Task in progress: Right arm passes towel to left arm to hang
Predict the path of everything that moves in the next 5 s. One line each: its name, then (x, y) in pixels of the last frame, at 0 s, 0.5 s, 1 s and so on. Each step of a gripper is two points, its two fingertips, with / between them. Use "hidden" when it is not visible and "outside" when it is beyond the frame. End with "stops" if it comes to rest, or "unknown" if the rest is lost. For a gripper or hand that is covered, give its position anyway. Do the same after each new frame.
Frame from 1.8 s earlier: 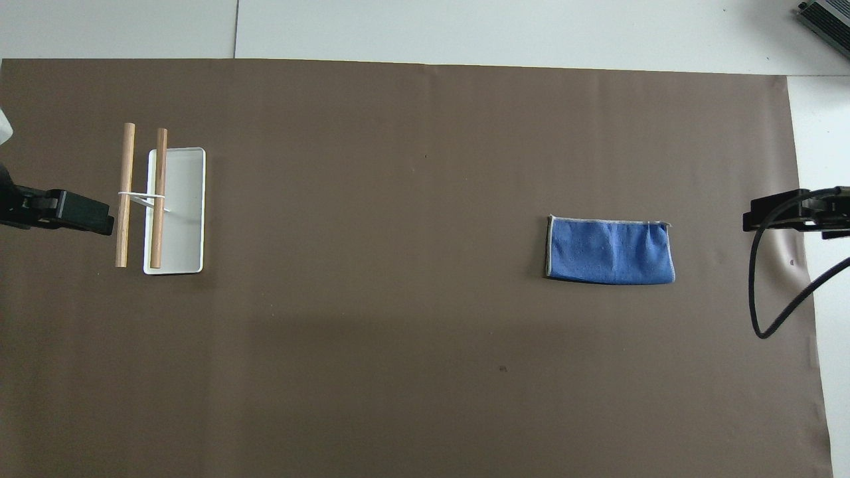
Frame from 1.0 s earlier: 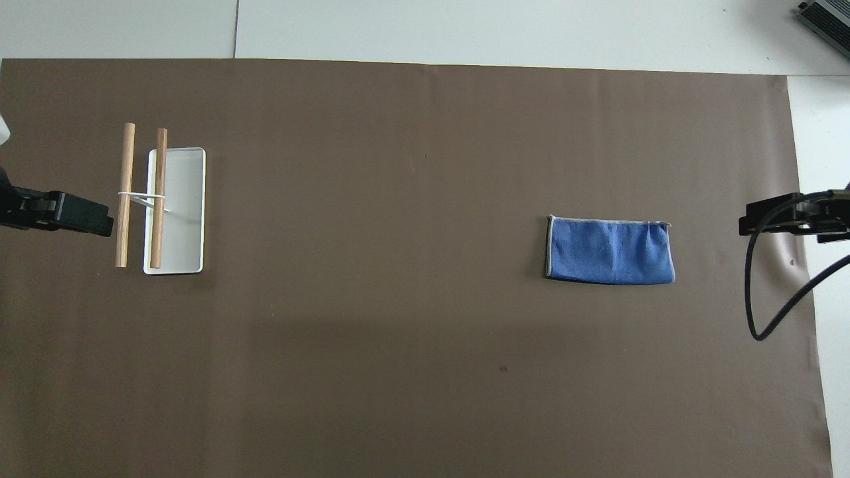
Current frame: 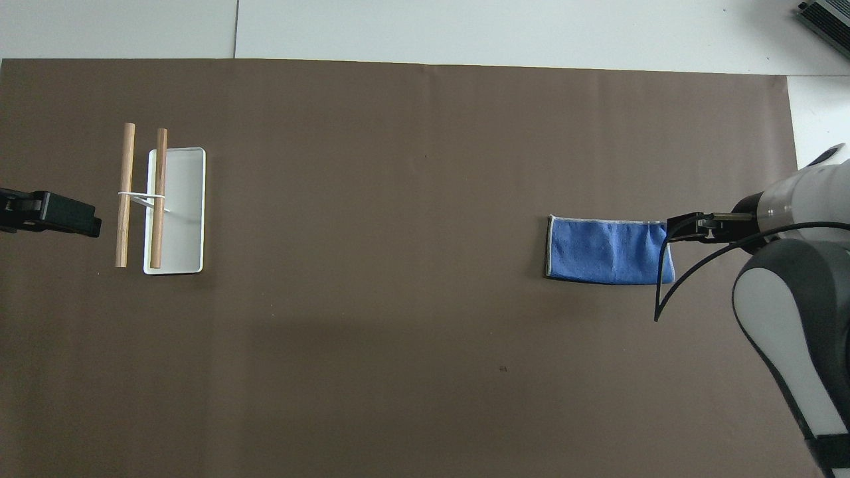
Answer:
blue folded towel: (611, 251) (611, 251) (611, 251) (610, 250) (605, 246) (588, 229) (537, 205) (457, 196) (394, 200) (369, 202) (368, 203)
robot's left gripper: (92, 227)/(15, 224) (92, 228)/(15, 224) (92, 228)/(15, 225) (92, 228)/(15, 225) (92, 228)/(15, 225) (92, 228)/(15, 225) (99, 230)/(21, 225) (147, 207)/(80, 213) (230, 188)/(189, 227) (298, 200)/(278, 257) (334, 194)/(337, 256)
robot's right gripper: (730, 241)/(671, 236) (653, 237)/(604, 235) (638, 240)/(593, 239) (633, 242)/(589, 241) (611, 240)/(601, 240) (606, 221)/(604, 221) (550, 193)/(548, 193) (474, 185)/(473, 184) (413, 186)/(412, 184) (386, 189)/(385, 187) (386, 189)/(385, 187)

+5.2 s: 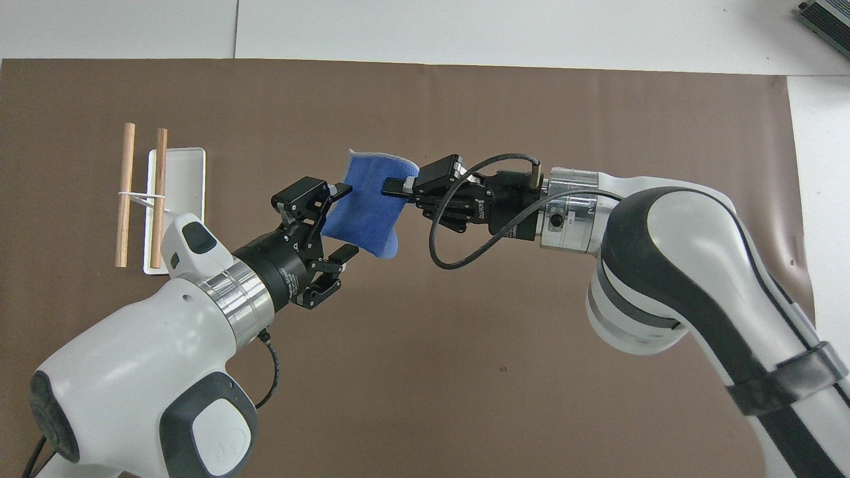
blue folded towel: (368, 203) (367, 202) (358, 196) (299, 181) (231, 163) (167, 161) (133, 169) (120, 172) (135, 173) (150, 173) (150, 173)
robot's left gripper: (345, 186)/(352, 243) (339, 187)/(342, 201) (325, 181)/(325, 182) (279, 158)/(280, 160) (214, 132)/(214, 133) (117, 131)/(118, 132) (60, 145)/(61, 146) (36, 164)/(42, 168) (4, 154)/(52, 194) (7, 156)/(35, 205) (61, 137)/(49, 180)
robot's right gripper: (386, 189)/(385, 187) (386, 188)/(385, 186) (380, 188)/(379, 187) (405, 197)/(386, 176) (500, 190)/(457, 175) (579, 184)/(526, 174) (689, 193)/(626, 180) (819, 224)/(745, 207) (820, 231)/(745, 217) (817, 236)/(746, 221) (815, 237)/(743, 222)

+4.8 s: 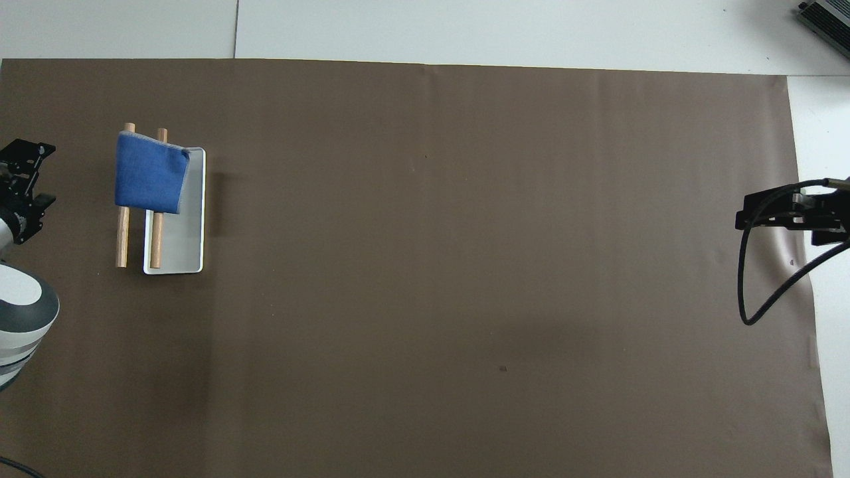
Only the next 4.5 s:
robot's left gripper: (42, 147)/(44, 194) (110, 127)/(77, 156) (155, 88)/(107, 103) (166, 76)/(110, 78) (165, 133)/(102, 124) (129, 171)/(56, 154) (141, 175)/(67, 165) (130, 209)/(54, 201) (118, 211)/(41, 208) (117, 214)/(40, 211)

